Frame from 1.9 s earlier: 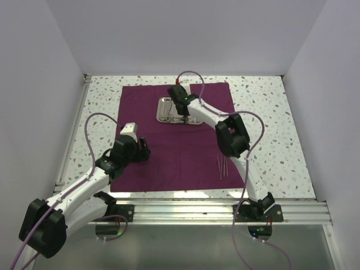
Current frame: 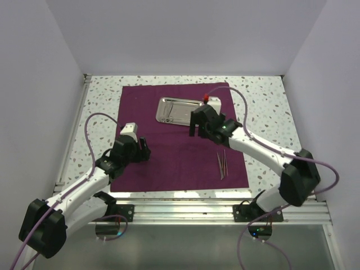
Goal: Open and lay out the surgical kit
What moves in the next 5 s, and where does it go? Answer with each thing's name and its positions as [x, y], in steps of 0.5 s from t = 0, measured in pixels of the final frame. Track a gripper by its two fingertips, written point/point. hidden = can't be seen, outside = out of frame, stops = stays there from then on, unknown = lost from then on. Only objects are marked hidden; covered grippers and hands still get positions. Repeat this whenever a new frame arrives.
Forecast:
steel scalpel handle: hidden hidden [196, 113] [196, 113] [197, 113] [197, 113] [197, 113] [196, 113] [194, 121] [191, 155] [188, 168]
robot's right gripper: [193, 130]/[212, 131] [188, 109]/[197, 110] [189, 112]/[198, 113] [194, 111]/[198, 111] [197, 108]/[197, 108] [193, 104]/[201, 105] [198, 102]/[198, 102] [197, 101]/[197, 101] [190, 117]/[190, 117] [188, 152]/[188, 152] [184, 154]/[195, 154]

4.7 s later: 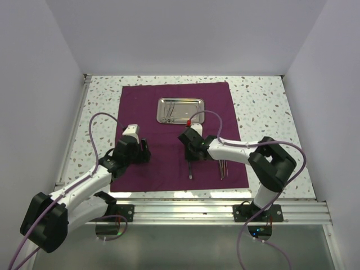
long steel scalpel handle: [198, 113] hidden [198, 113] [198, 113] [198, 113] [199, 112] [199, 109] [195, 135] [190, 165] [191, 171] [191, 172]
robot's right gripper: [188, 156]/[188, 156] [182, 140]/[193, 140] [193, 103]/[198, 103] [195, 104]/[199, 104] [196, 104]/[199, 104] [199, 103]/[199, 103] [201, 98]/[201, 98] [195, 121]/[195, 121] [188, 153]/[188, 153] [181, 156]/[199, 154] [187, 106]/[202, 108]

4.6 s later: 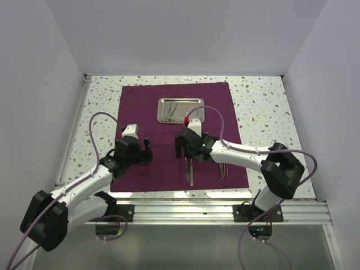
robot's right gripper: [180, 151]/[199, 149] [188, 103]/[202, 104] [189, 102]/[199, 103] [193, 103]/[200, 104] [197, 103]/[197, 103] [198, 103]/[198, 103] [200, 91]/[200, 91] [189, 96]/[202, 97] [189, 100]/[200, 101] [192, 102]/[201, 102] [194, 103]/[199, 103]

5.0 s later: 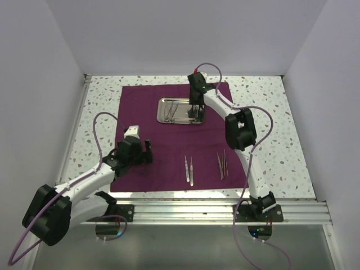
steel scalpel handle: [196, 111] [198, 111] [197, 110] [195, 113] [192, 146] [189, 171] stops
robot's left gripper: [134, 155]/[151, 154] [134, 155]/[151, 154] [134, 155]/[151, 154] [134, 155]/[151, 154] [133, 155]/[151, 154] [132, 152]/[150, 151] [146, 129]/[165, 128] [169, 105]/[184, 106] [174, 109]/[183, 110] [172, 108]/[181, 109] [171, 109]/[177, 110]
robot's right gripper: [194, 103]/[199, 103] [196, 102]/[196, 102] [197, 102]/[197, 102] [196, 98]/[196, 98] [189, 145]/[189, 145] [181, 159]/[192, 159] [189, 148]/[205, 146] [206, 151]/[223, 150] stops

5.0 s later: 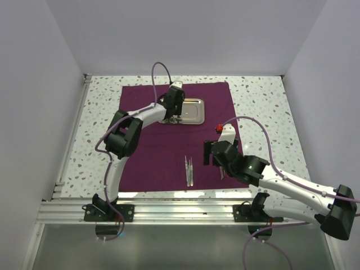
steel surgical scissors: [172, 114] [174, 114] [170, 113] [150, 151] [148, 163] stops
ring-handled steel forceps: [168, 112] [168, 112] [168, 112] [168, 112] [168, 112] [168, 112] [168, 112] [168, 112] [168, 112] [167, 111] [166, 104]
robot's left gripper: [171, 109]/[178, 110] [176, 108]/[176, 108] [172, 106]/[172, 106] [154, 151]/[154, 151] [143, 159]/[156, 157] [147, 135]/[164, 133] [163, 106]/[175, 105] [160, 105]/[169, 105] [166, 106]/[169, 105] [166, 104]/[167, 104] [167, 95]/[167, 95]

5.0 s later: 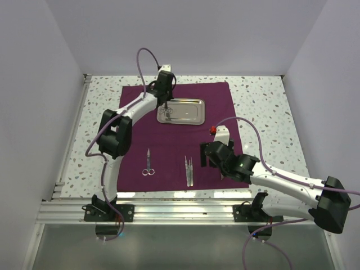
ring-handled steel forceps: [166, 103] [166, 108] [166, 112] [166, 113] [166, 114] [167, 110] [167, 106] [167, 112] [168, 118] stops
robot's left gripper: [167, 95]/[167, 95] [167, 99]/[168, 99] [166, 102]/[168, 102] [165, 109]/[168, 109] [166, 110]/[169, 110] [167, 109]/[167, 109] [168, 100]/[168, 100] [167, 112]/[167, 112] [170, 113]/[173, 113] [173, 112]/[176, 113] [166, 116]/[171, 116]

